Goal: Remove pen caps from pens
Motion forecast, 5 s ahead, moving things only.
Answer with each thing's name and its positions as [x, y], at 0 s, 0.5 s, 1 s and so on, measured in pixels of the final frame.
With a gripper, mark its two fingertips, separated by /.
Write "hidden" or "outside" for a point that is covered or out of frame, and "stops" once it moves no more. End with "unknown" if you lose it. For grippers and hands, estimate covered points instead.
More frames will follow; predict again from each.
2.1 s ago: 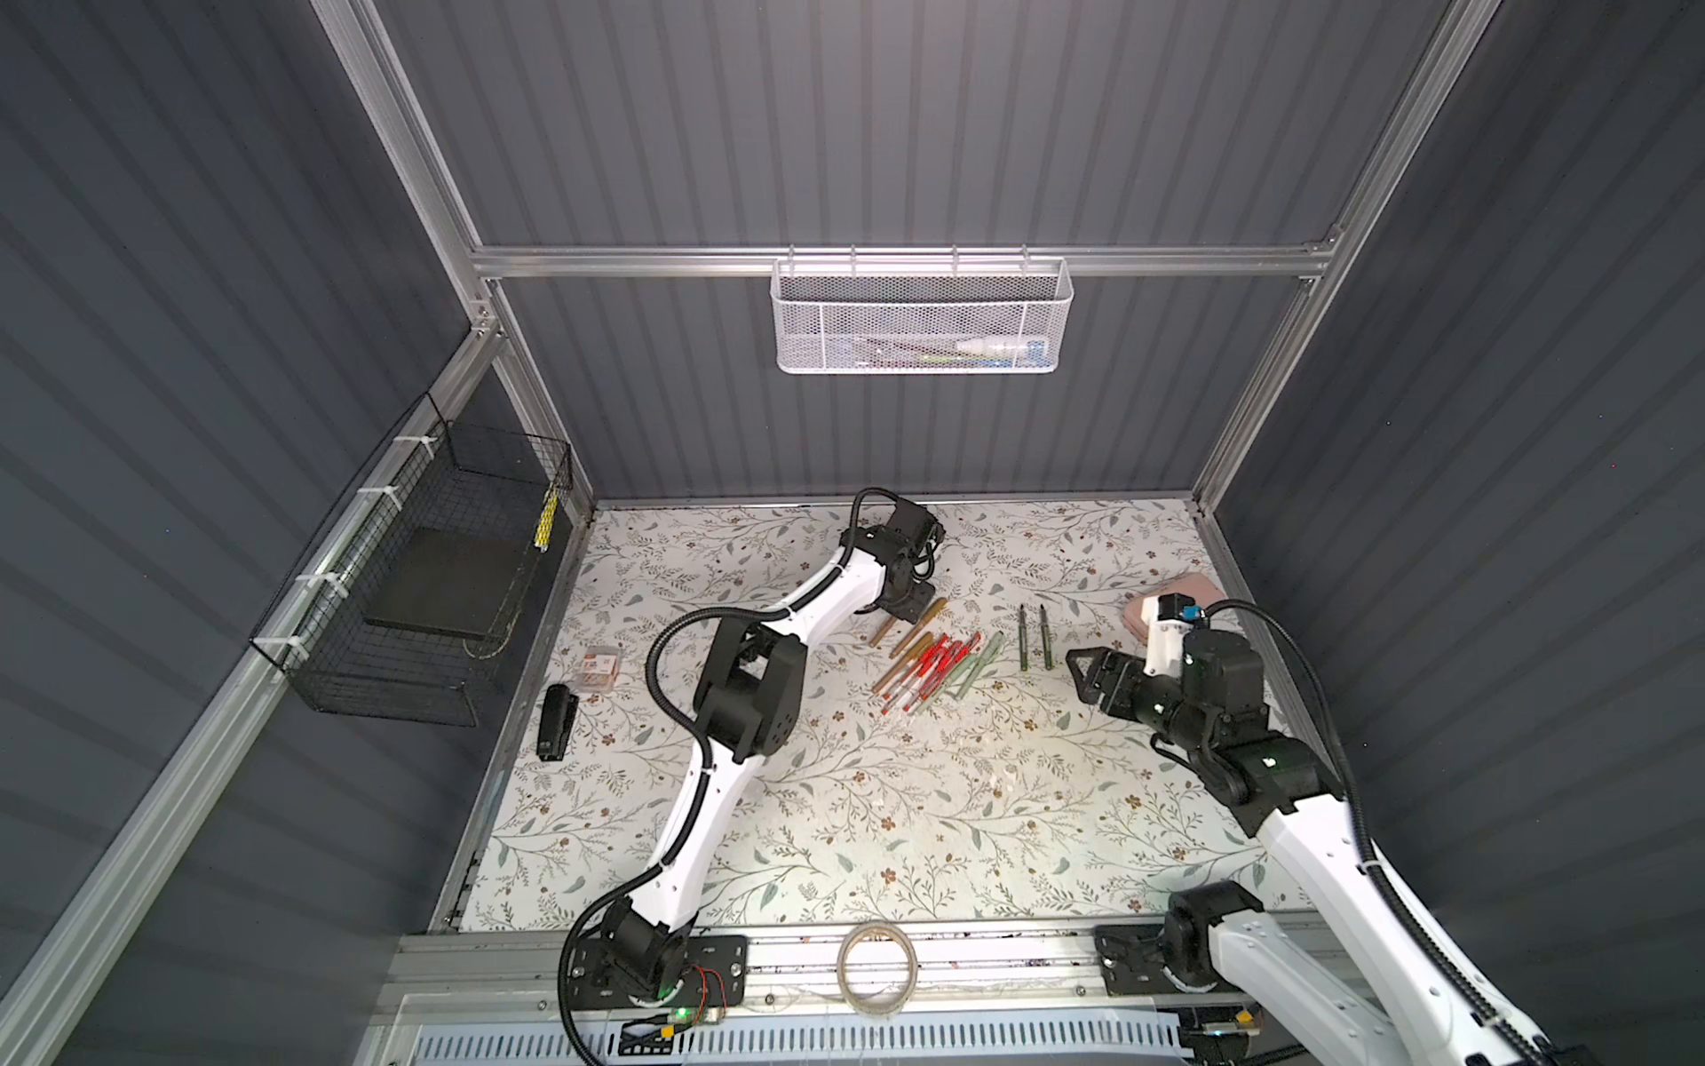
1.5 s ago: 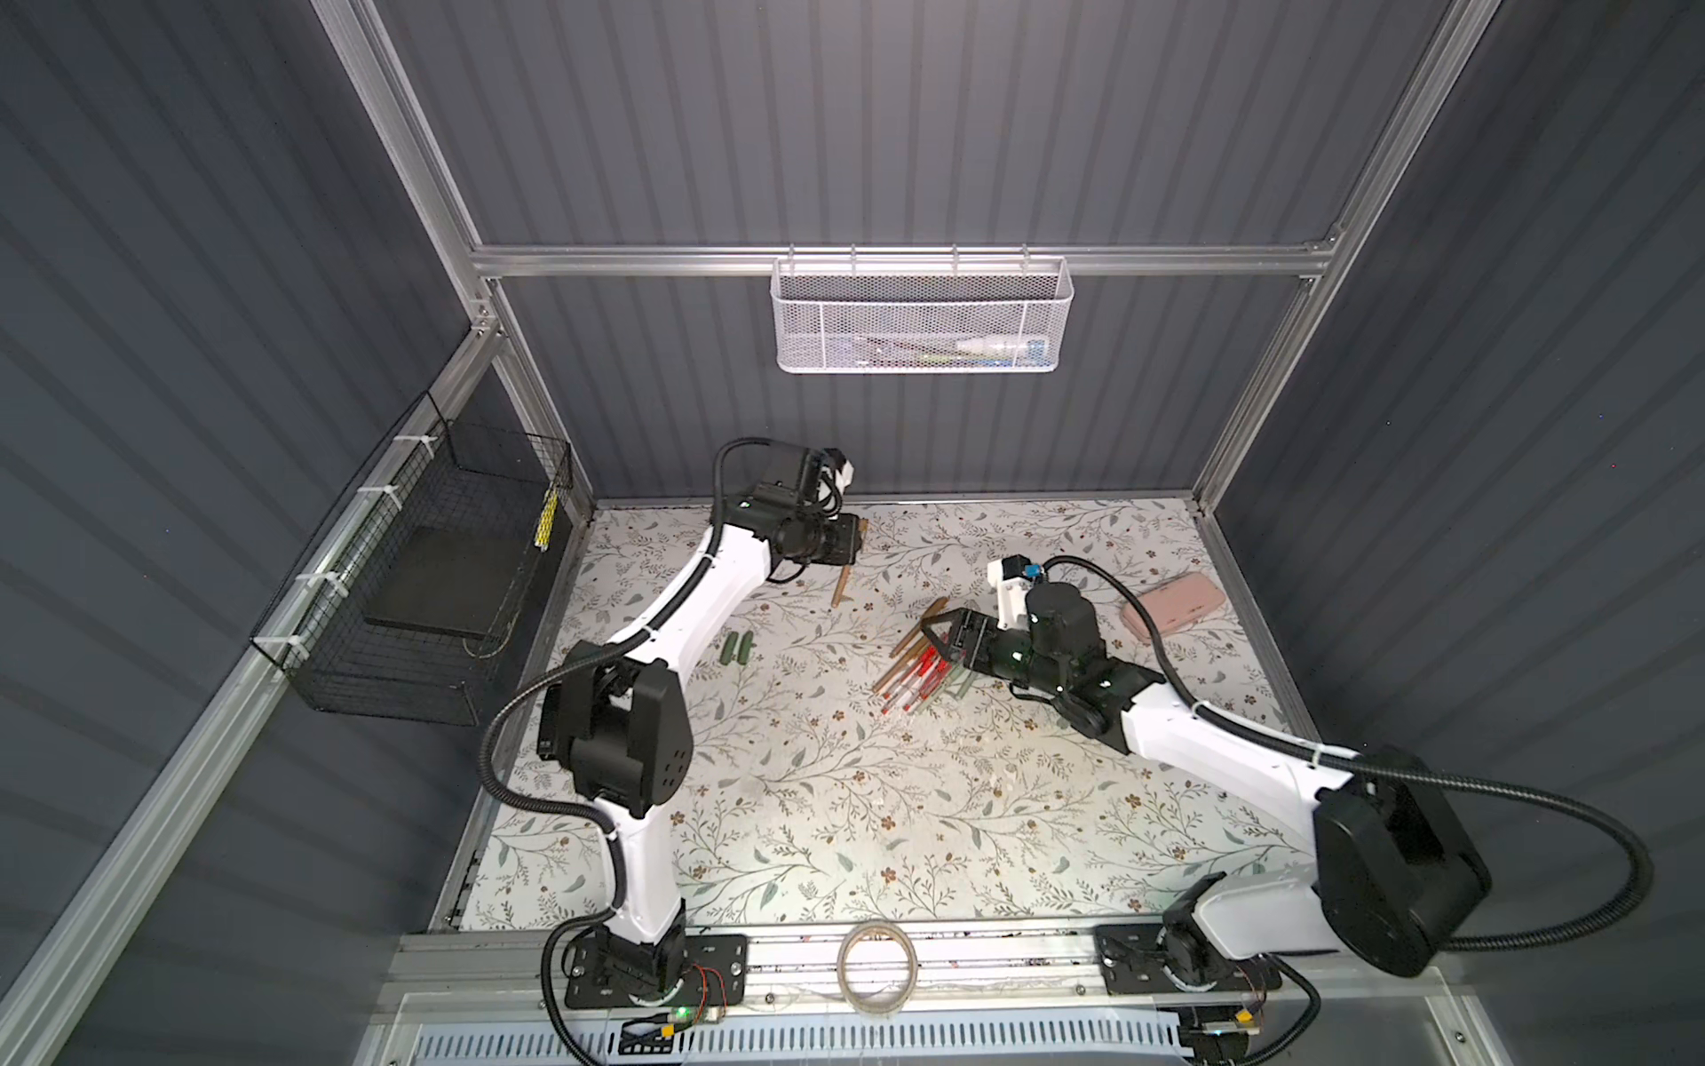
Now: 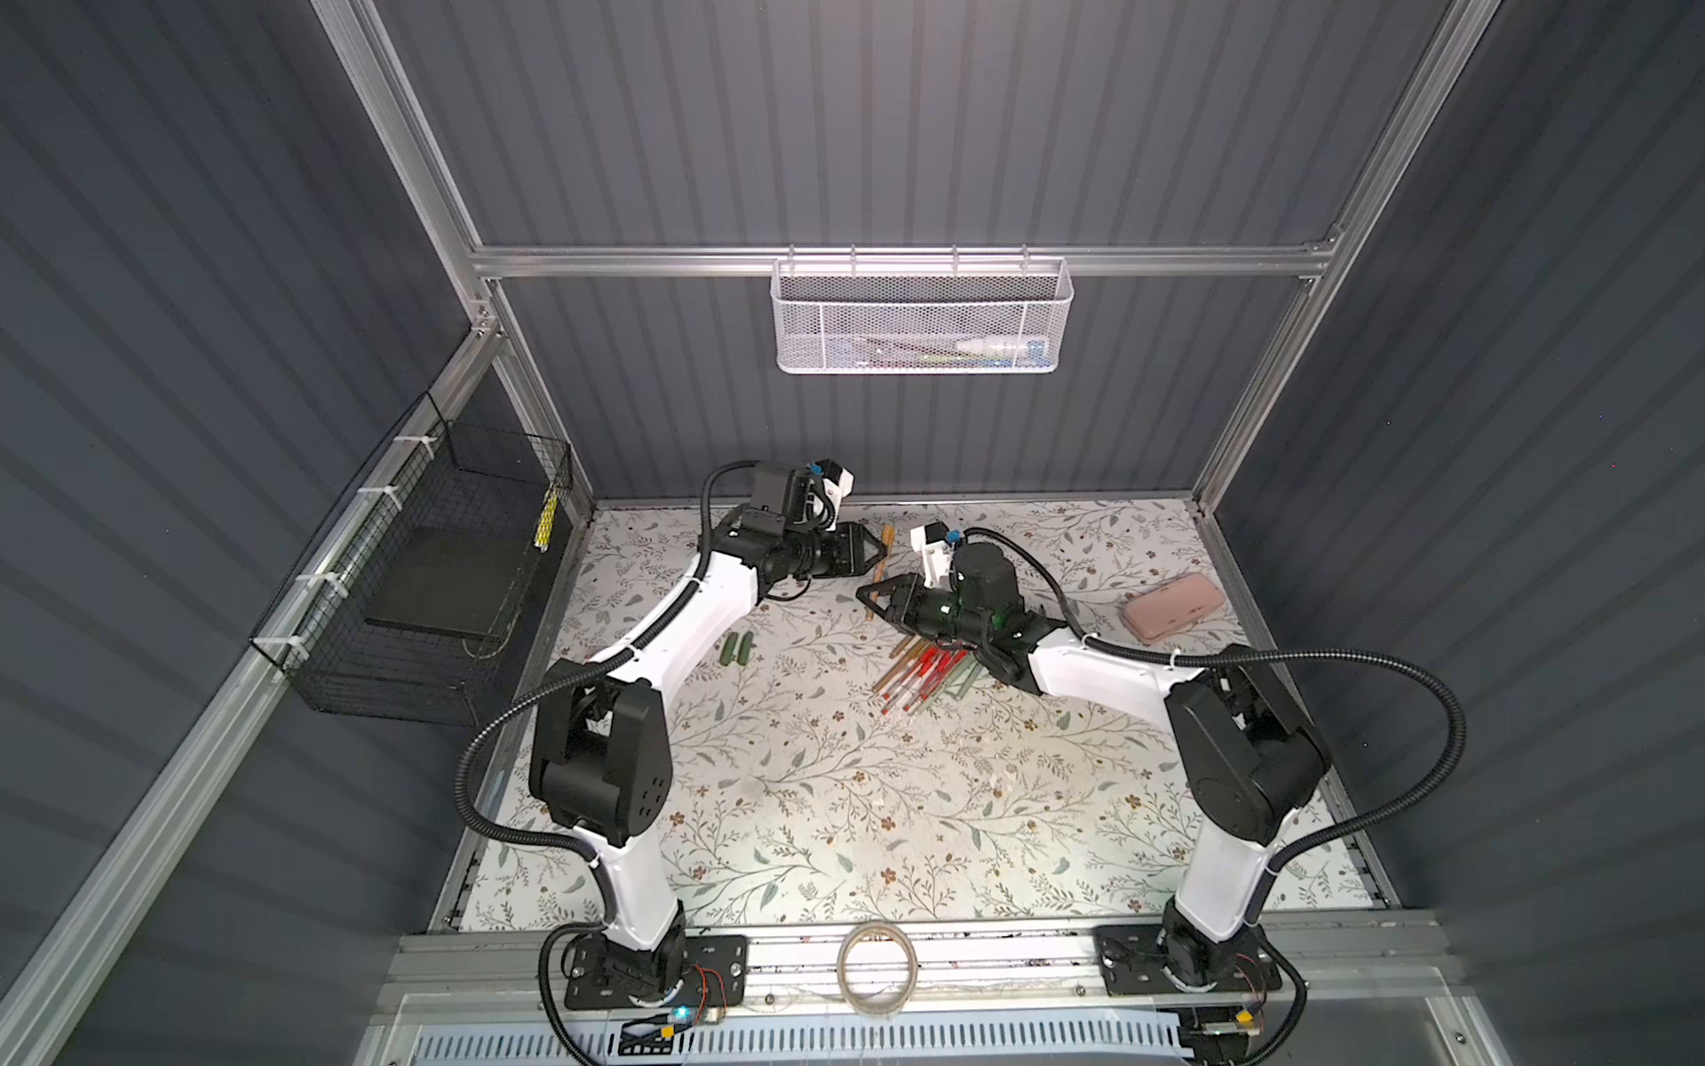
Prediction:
tan pen: [885, 562] [892, 570] [878, 576] [874, 577] [869, 580] [863, 582] [863, 586] [869, 594] [871, 606] [869, 608] [864, 592]
tan pen cap: [887, 536] [895, 543] [881, 542] [877, 544] [871, 545] [865, 546] [866, 549] [874, 559] [875, 567] [873, 569] [866, 554]

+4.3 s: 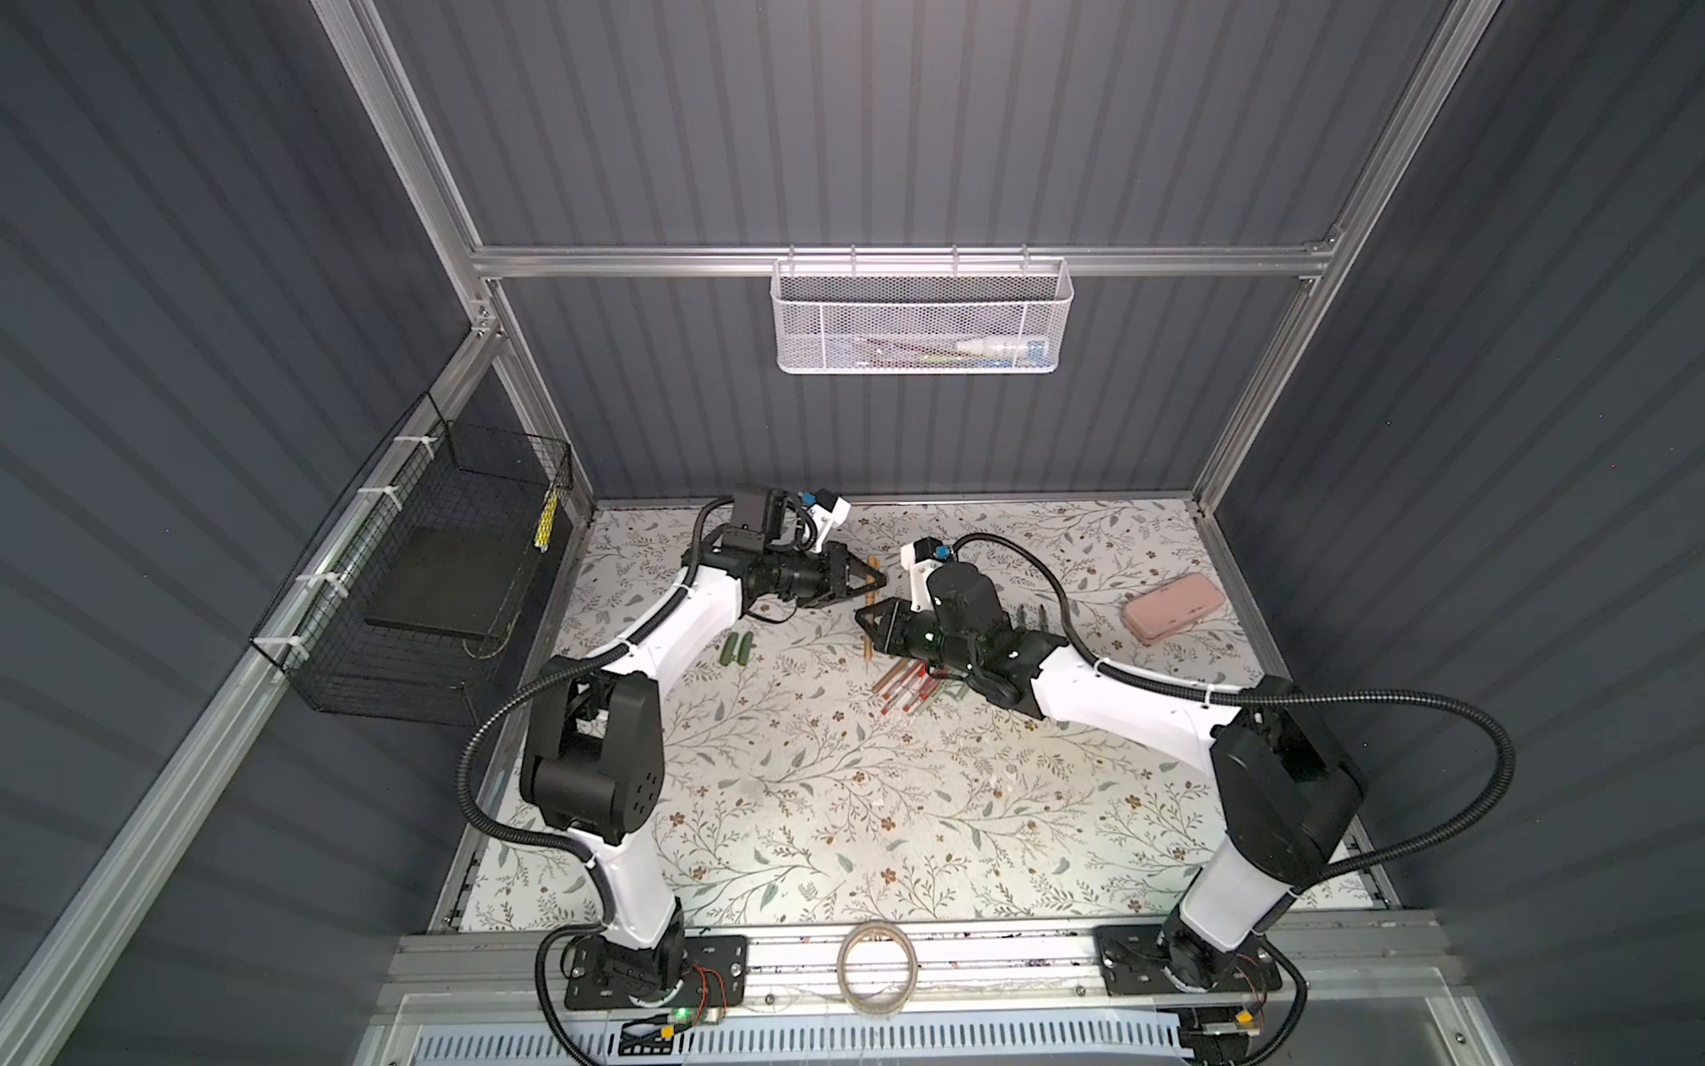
tan pen: [871, 613] [866, 600] [867, 595] [887, 650] [936, 667] [1006, 655] [1036, 661] [1039, 661] [1056, 661] [1088, 642] [1084, 635]
tan pen cap: [877, 573] [869, 562] [853, 533] [802, 467] [775, 484] [775, 544] hidden hidden [789, 661] stops
robot's left gripper: [876, 580]/[880, 578] [871, 567]/[875, 565] [865, 553]/[869, 551] [790, 432]/[793, 429] [784, 468]/[789, 466] [798, 618]/[804, 617] [795, 648]/[801, 648] [786, 660]/[798, 659] [782, 654]/[799, 653] [767, 640]/[800, 640] [717, 619]/[771, 613]
robot's right gripper: [858, 616]/[862, 617] [855, 604]/[859, 605] [854, 593]/[858, 594] [847, 677]/[851, 678] [906, 677]/[910, 677] [1020, 661]/[1025, 662] [1032, 675]/[1037, 677] [1033, 676]/[1038, 677] [1043, 675]/[1048, 676] [1087, 646]/[1092, 648] [1083, 635]/[1088, 636]

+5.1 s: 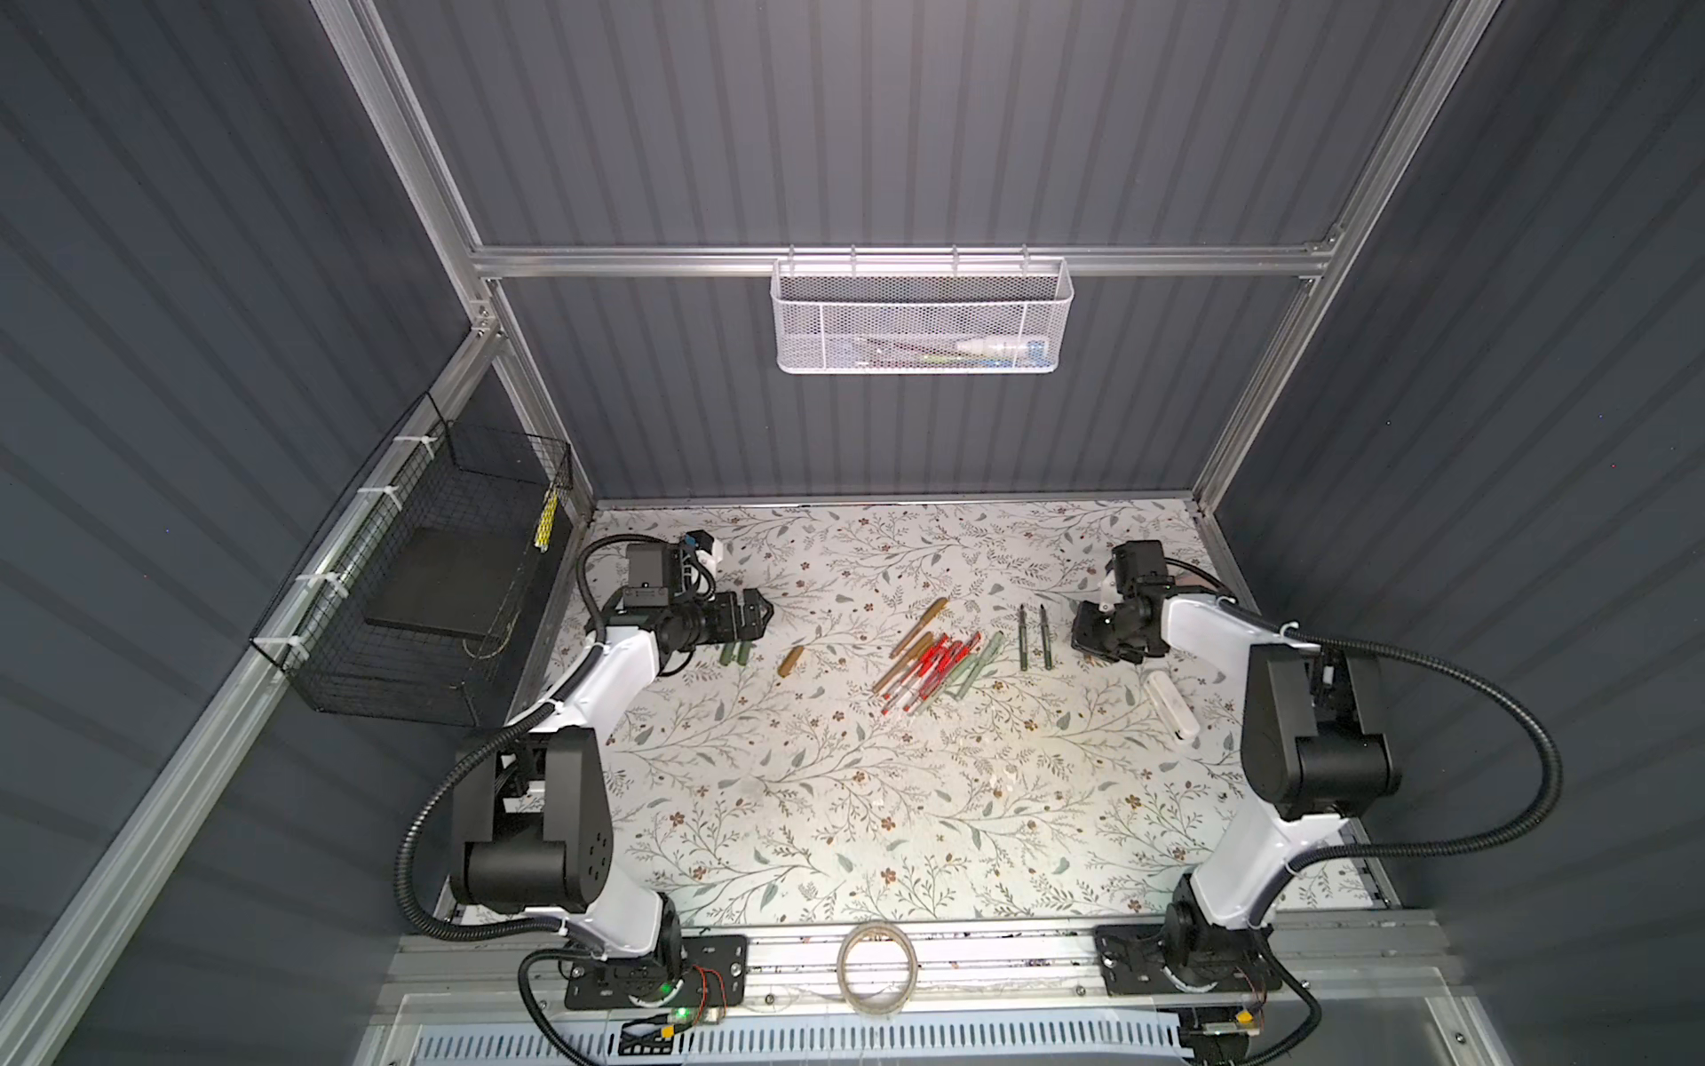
robot's left gripper: [716, 616]/[771, 610] [711, 614]/[765, 607] [709, 614]/[763, 606] [708, 614]/[761, 605] [716, 582]/[770, 578] [825, 555]/[874, 574] [900, 576]/[943, 606] [920, 597]/[952, 622] [923, 601]/[938, 613] [926, 600]/[932, 604] [923, 586]/[928, 590]
robot's right gripper: [1079, 636]/[1084, 638] [1081, 633]/[1086, 635] [1077, 632]/[1085, 635] [1077, 637]/[1089, 640] [1084, 600]/[1101, 606] [1114, 622]/[1153, 631] [1127, 630]/[1186, 641] stops

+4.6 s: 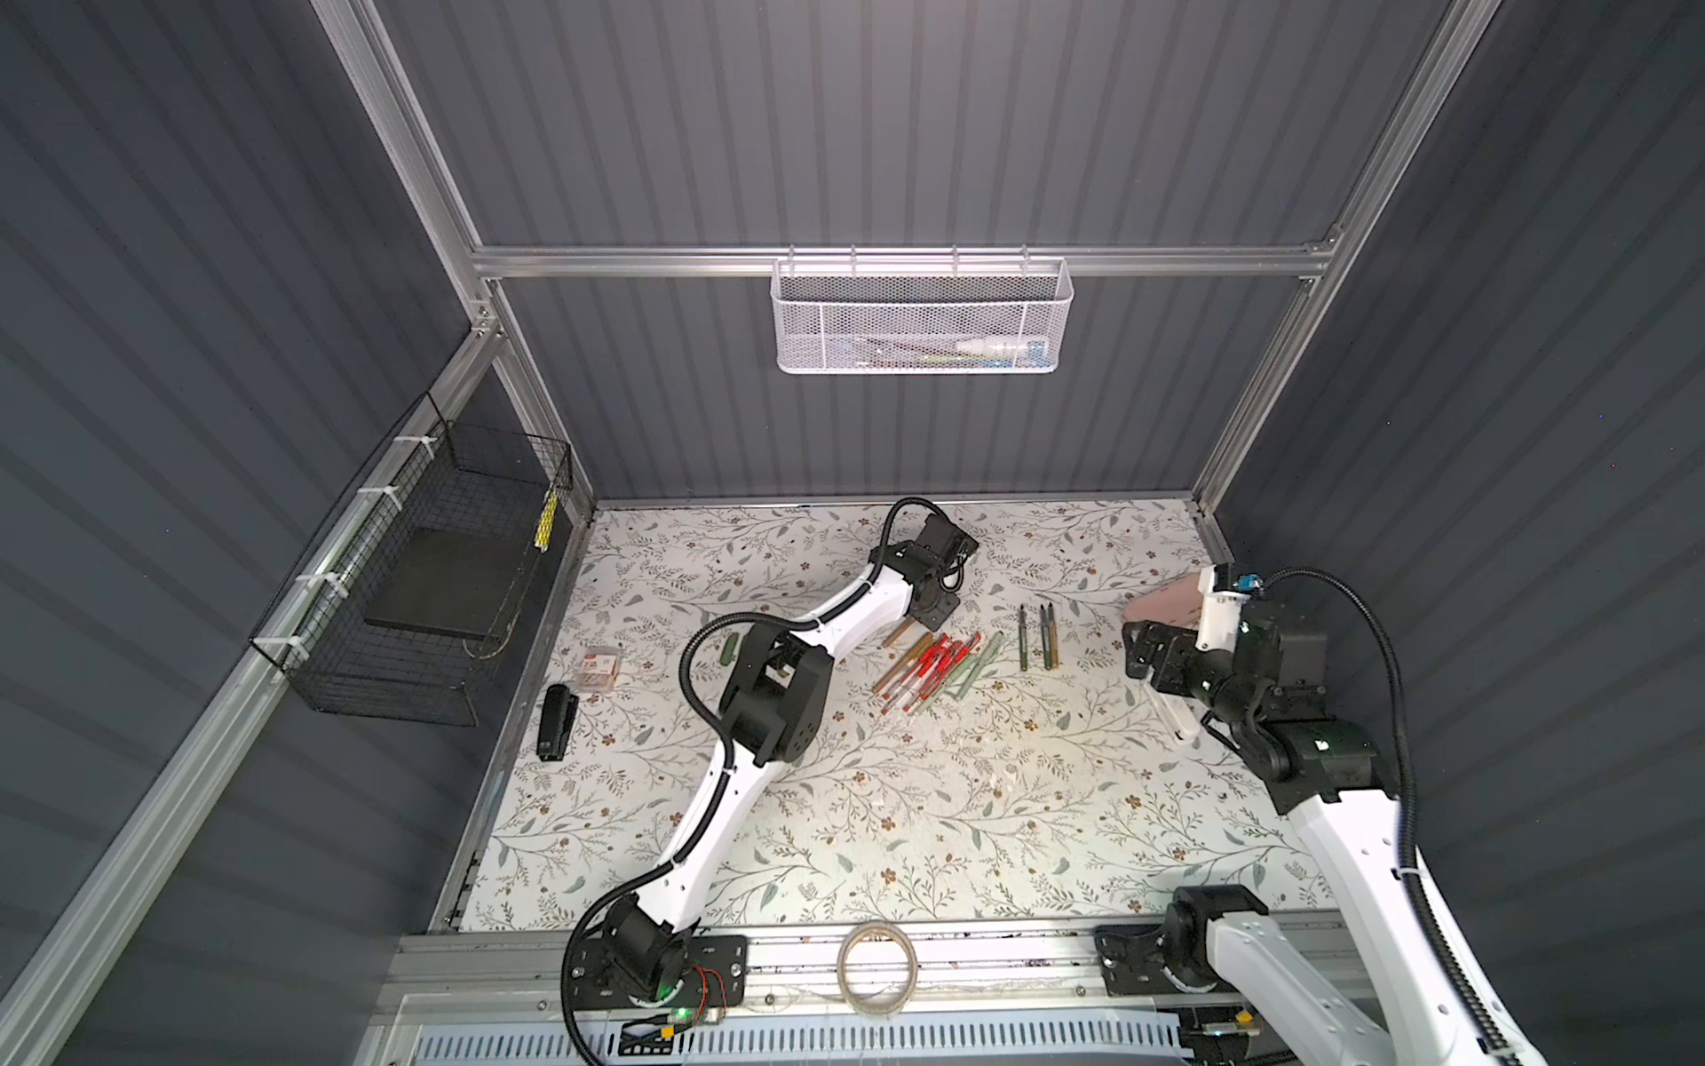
tan pen: [911, 621] [892, 607] [873, 593] [867, 585] [885, 588] [889, 579] [897, 588] [890, 599] [887, 598] [890, 632] [904, 681]
tan pen cap: hidden hidden hidden [875, 550] [892, 553] [894, 545] [902, 558] [892, 564] [888, 564] [867, 526] [834, 477]
robot's left gripper: [925, 600]/[931, 604] [922, 578]/[927, 582] [865, 539]/[872, 540] [876, 566]/[880, 564] [890, 554]/[893, 552] [890, 549]/[893, 546] [884, 565]/[899, 556] [894, 569]/[902, 567] [896, 571]/[901, 569] [900, 559]/[905, 557] [850, 469]/[855, 468]
robot's right gripper: [1128, 627]/[1194, 638] [1121, 625]/[1184, 635] [1016, 630]/[1058, 631] [902, 614]/[925, 621] [879, 588]/[892, 594] [874, 593]/[876, 594] [883, 605]/[886, 606] [873, 610]/[877, 611] [874, 612]/[878, 613] [881, 609]/[884, 610] [890, 699]/[894, 699]

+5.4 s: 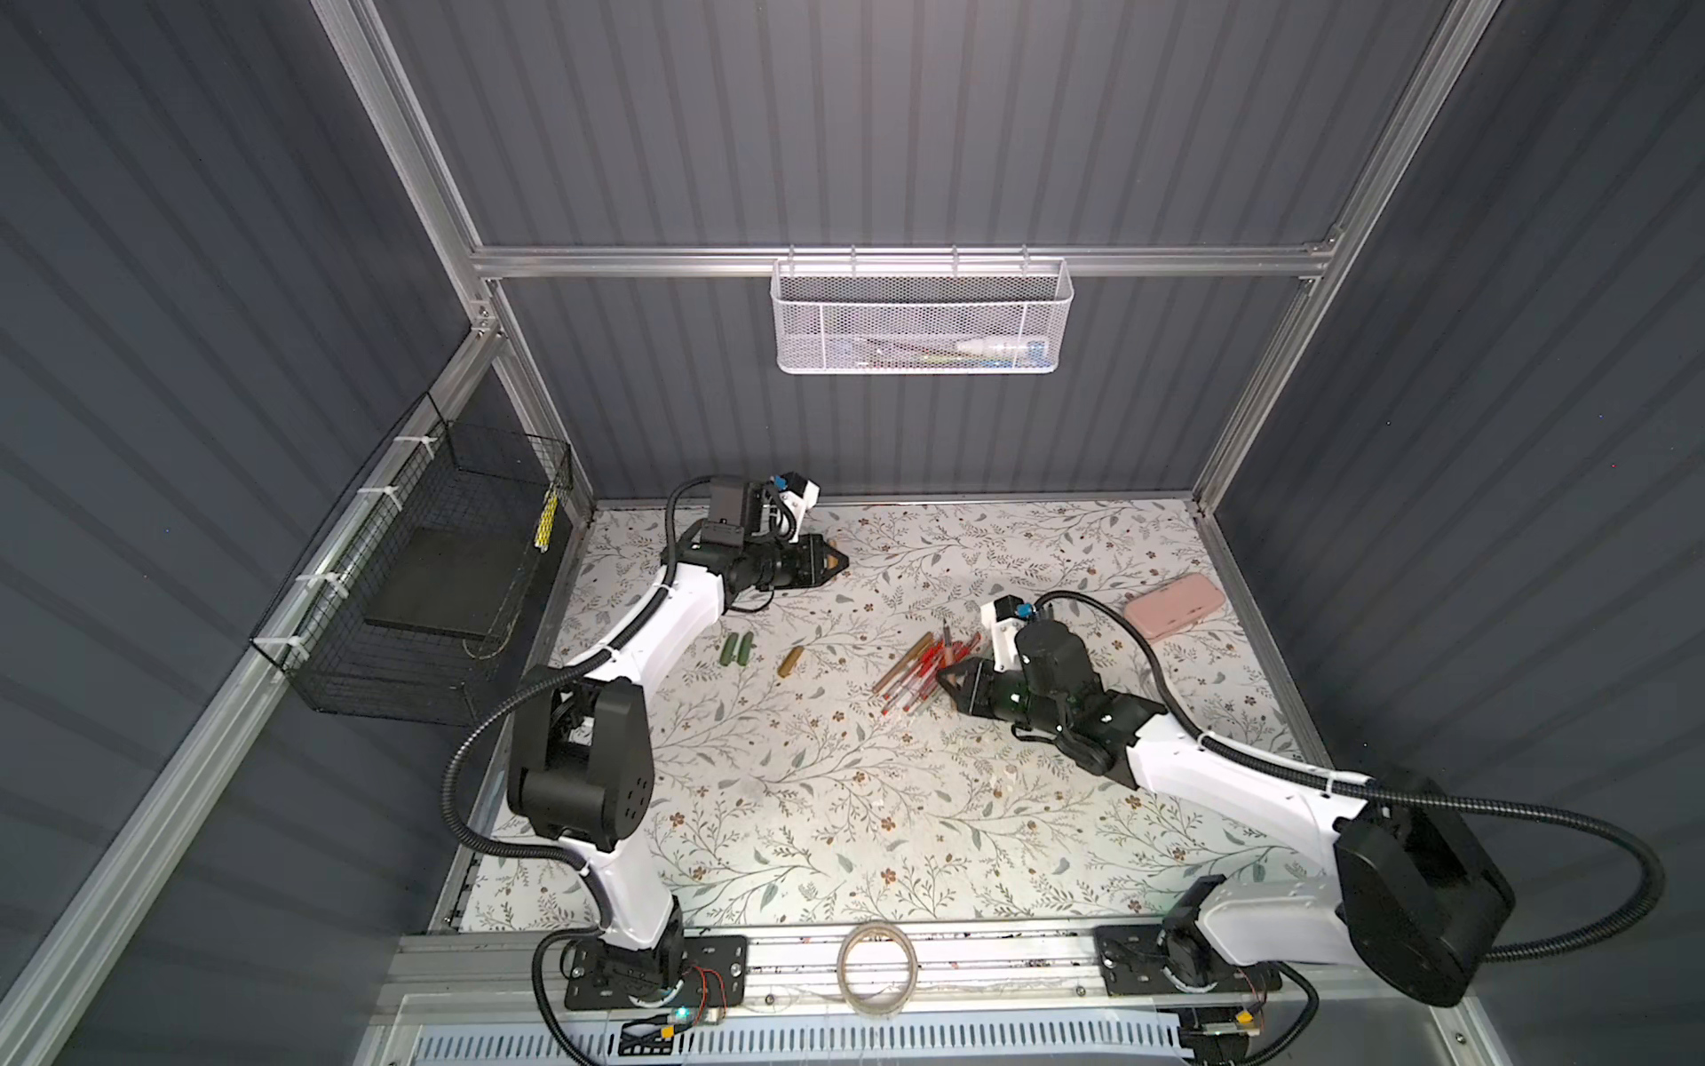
tan pen: [946, 658] [1010, 642] [1036, 648] [1047, 648] [1068, 643] [1099, 633] [1092, 632] [1084, 632] stops
tan pen cap: [834, 562] hidden hidden hidden hidden [810, 669] stops
robot's left gripper: [841, 562]/[846, 561] [831, 663]/[838, 665] [818, 676]/[825, 678] [808, 669]/[818, 673] [803, 667]/[818, 673] [788, 635]/[823, 647] [736, 625]/[793, 630] [727, 620]/[783, 621] [723, 620]/[780, 620] stops
robot's right gripper: [938, 671]/[941, 672] [998, 655]/[1002, 656] [1025, 666]/[1029, 667] [1035, 664]/[1039, 665] [1053, 663]/[1058, 664] [1092, 639]/[1097, 641] [1087, 629]/[1092, 630] [1080, 626]/[1085, 627] stops

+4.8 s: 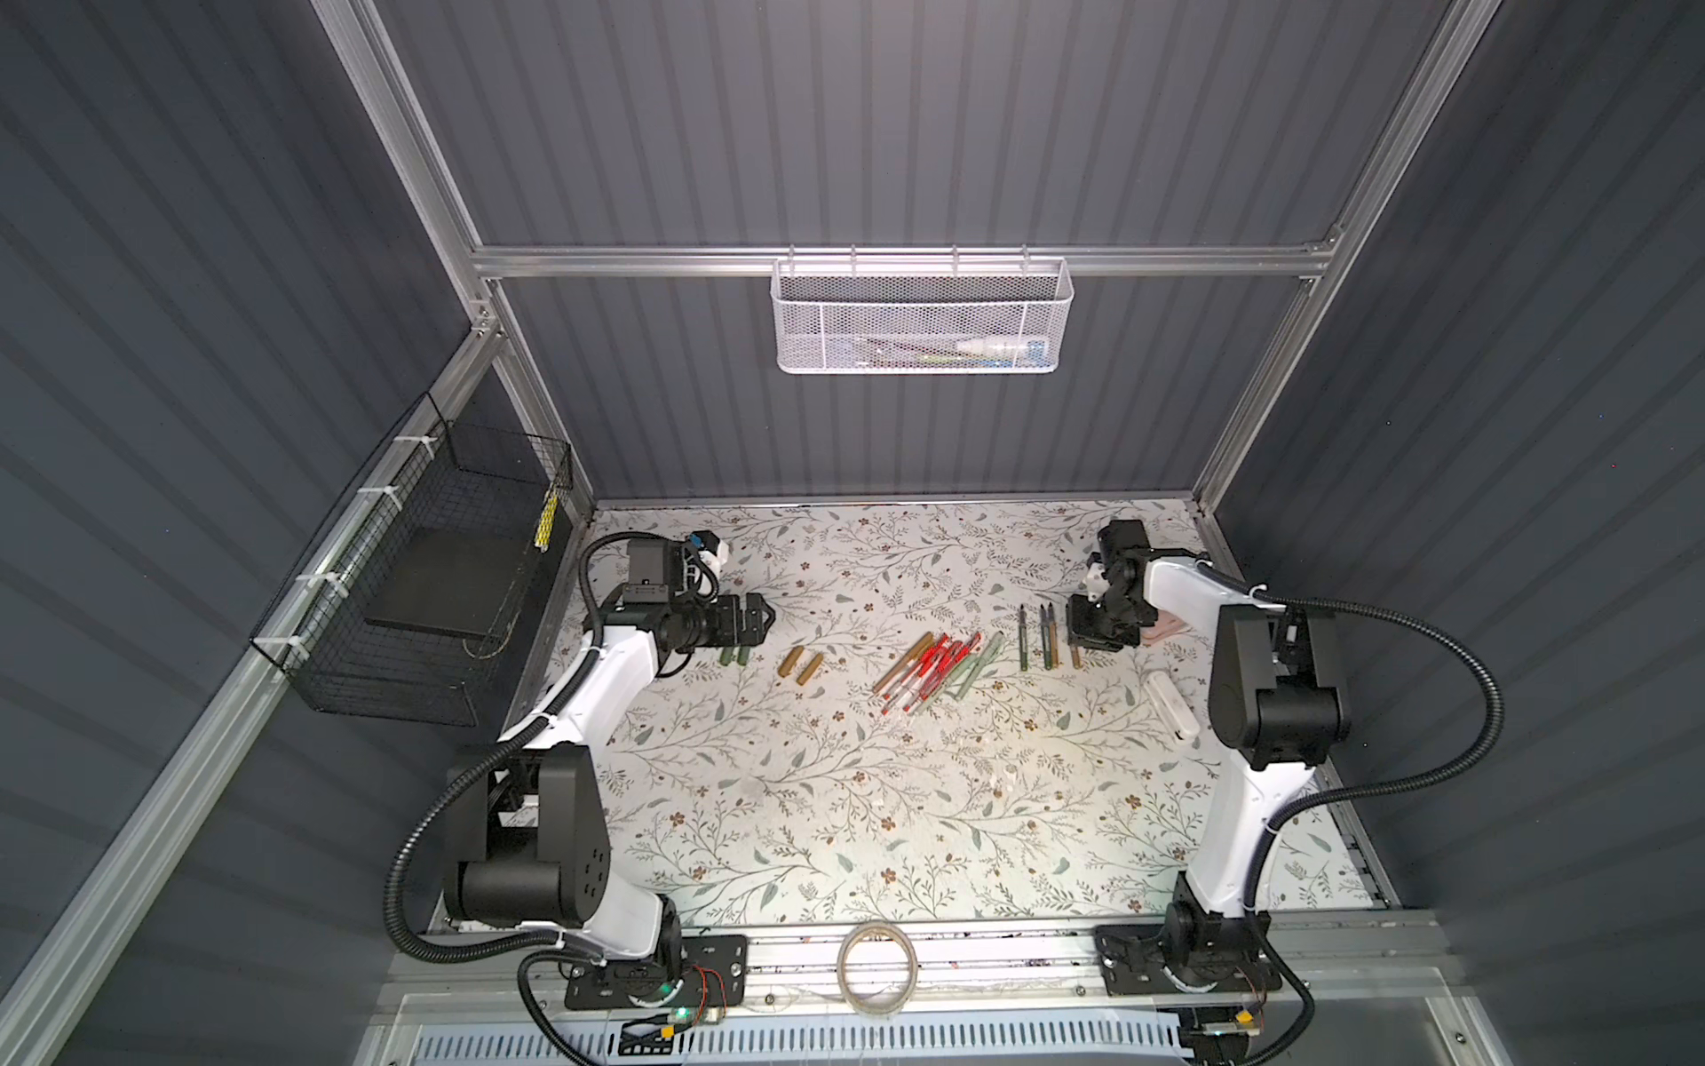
robot's left gripper: [715, 618]/[771, 616] [718, 616]/[773, 612] [763, 590]/[815, 595] [852, 584]/[894, 604] [902, 617]/[930, 638] [899, 623]/[924, 642] [898, 624]/[919, 639] [892, 625]/[911, 640] [897, 635]/[918, 650] stops
robot's right gripper: [1070, 636]/[1085, 638] [1088, 607]/[1110, 612] [1110, 641]/[1152, 648] [1118, 643]/[1175, 652] stops

